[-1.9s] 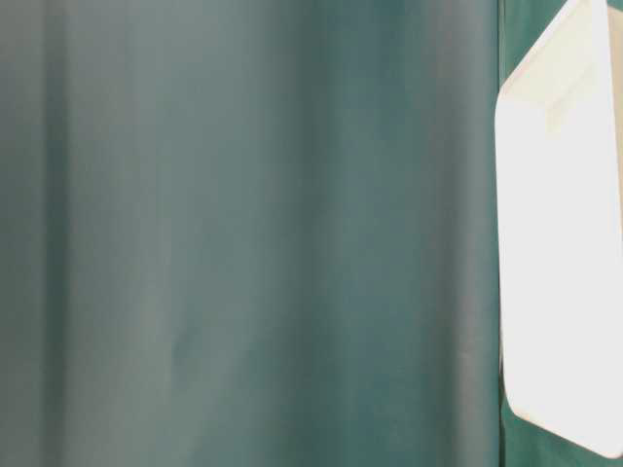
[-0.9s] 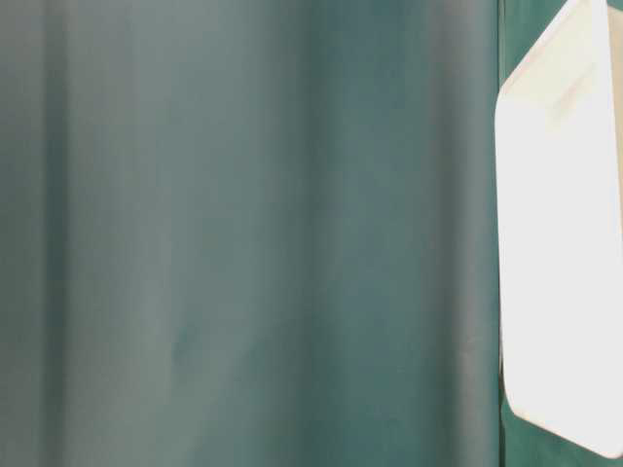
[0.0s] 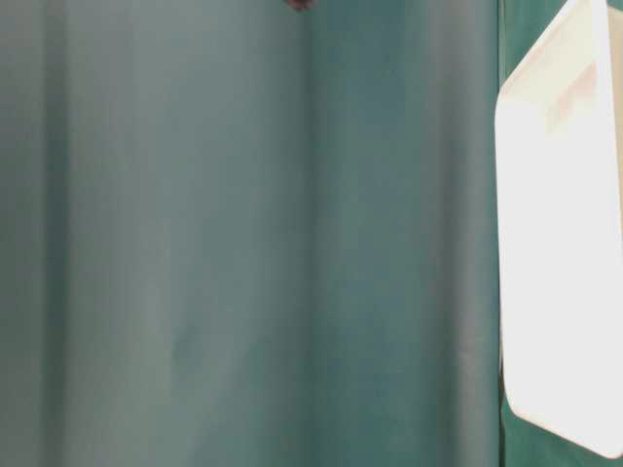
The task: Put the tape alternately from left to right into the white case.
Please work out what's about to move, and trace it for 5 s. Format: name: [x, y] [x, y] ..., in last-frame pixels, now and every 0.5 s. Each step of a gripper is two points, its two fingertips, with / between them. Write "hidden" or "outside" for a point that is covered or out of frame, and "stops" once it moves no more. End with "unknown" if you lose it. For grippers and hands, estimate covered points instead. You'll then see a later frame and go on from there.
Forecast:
right gripper: [302, 8]/[321, 0] [398, 43]/[416, 16] [460, 63]/[483, 41] [459, 66]/[483, 44] [500, 45]/[526, 16] outside outside outside outside outside outside

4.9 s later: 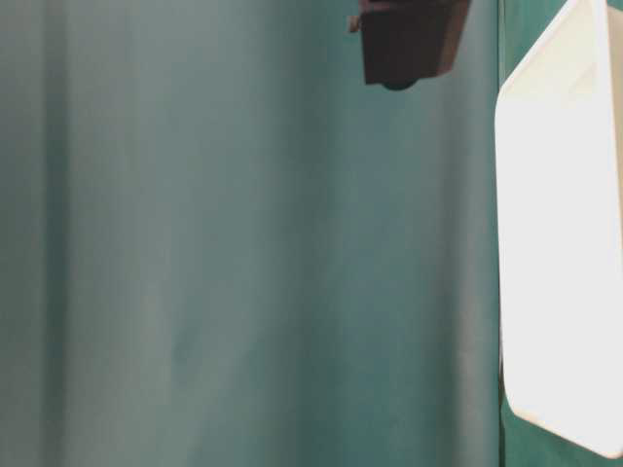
blue tape roll: hidden hidden hidden hidden [568, 82] [538, 105] [558, 103] [579, 107] [599, 112] stops
right gripper: outside outside outside outside [533, 99]/[557, 83] [505, 110]/[523, 107] [524, 101]/[541, 102] [538, 99]/[555, 100] [553, 97]/[568, 97] [541, 111]/[580, 107] [561, 116]/[612, 101]

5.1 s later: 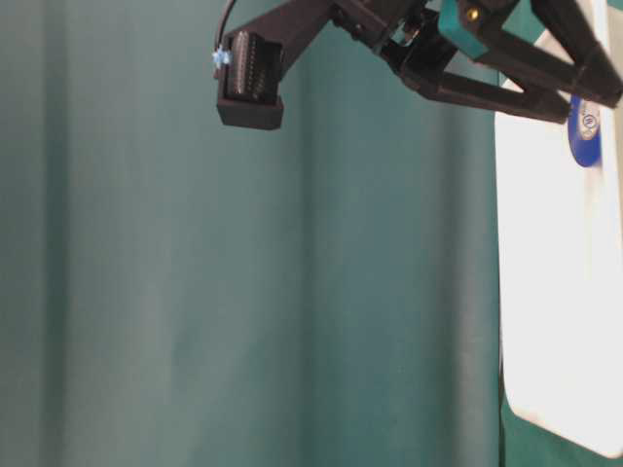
red tape roll: hidden hidden hidden hidden hidden hidden hidden hidden hidden [621, 404] [592, 375]
right gripper: [567, 116]/[619, 99] [593, 102]/[621, 77] [608, 93]/[621, 63] [609, 94]/[621, 63] [610, 94]/[621, 64] [613, 91]/[621, 60] [618, 86]/[621, 54] [619, 85]/[621, 53] [616, 91]/[621, 59] stops
left gripper: outside outside outside outside [621, 424]/[621, 465] [621, 410]/[621, 459] [621, 395]/[621, 442] [621, 407]/[621, 434] [621, 426]/[621, 447] [621, 429]/[621, 449] [580, 381]/[621, 395]

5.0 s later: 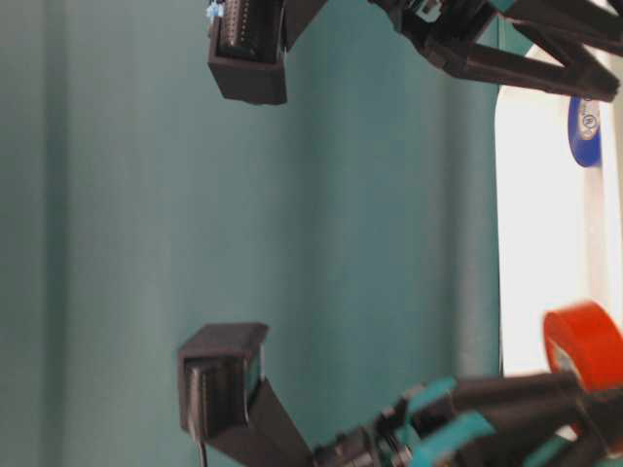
red tape roll: [592, 376] [552, 272] [556, 227] [594, 233] [605, 237] [609, 238] stops
right gripper: [615, 92]/[621, 61] [614, 97]/[621, 68] [612, 100]/[621, 72] [611, 102]/[621, 75] [612, 101]/[621, 74] [613, 100]/[621, 72] [612, 100]/[621, 72] [611, 101]/[621, 74] [619, 90]/[621, 60] [621, 85]/[621, 52] [621, 35]/[621, 0]
left gripper: [580, 381]/[621, 395] [544, 273]/[594, 277] [548, 226]/[597, 223] [573, 234]/[606, 238] [559, 249]/[598, 259] [534, 263]/[587, 278] [554, 304]/[595, 332] [605, 365]/[618, 412] [621, 416]/[621, 465] stops

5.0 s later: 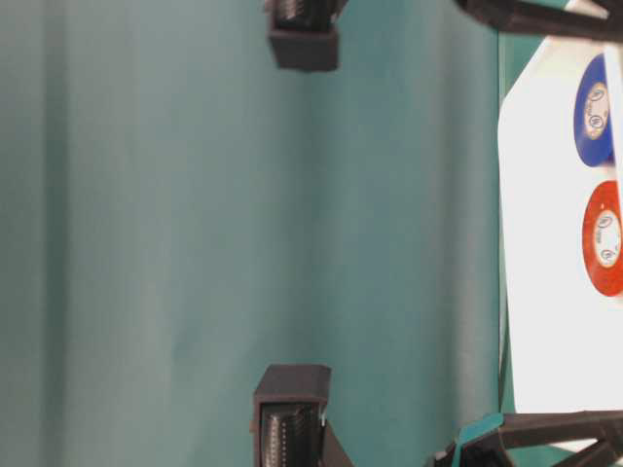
white tape roll: hidden hidden hidden hidden hidden [547, 116] [548, 178] [551, 285] [554, 331] [565, 336] [578, 335]
right gripper: [621, 35]/[621, 0] [621, 23]/[621, 0] [621, 16]/[621, 0] [621, 17]/[621, 0] [589, 51]/[596, 35] [532, 106]/[551, 96] [514, 186]/[535, 181] [523, 283]/[540, 284] [529, 326]/[545, 329] [535, 329]/[549, 333] [537, 327]/[556, 335]
left gripper: [621, 420]/[621, 465] [621, 419]/[621, 465] [621, 418]/[621, 465] [621, 419]/[621, 465] [621, 420]/[621, 465] [621, 422]/[621, 465] [621, 427]/[621, 465] [621, 432]/[621, 465] stops

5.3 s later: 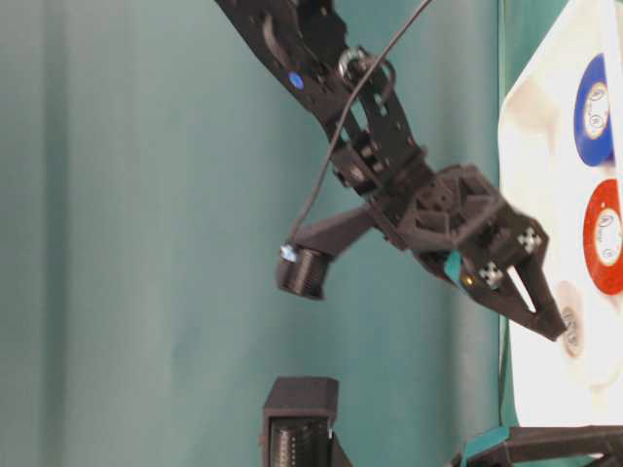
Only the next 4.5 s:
right gripper: [537, 325]/[562, 335] [498, 279]/[543, 282] [573, 232]/[600, 224] [611, 203]/[621, 188] [621, 186]/[621, 168] stops

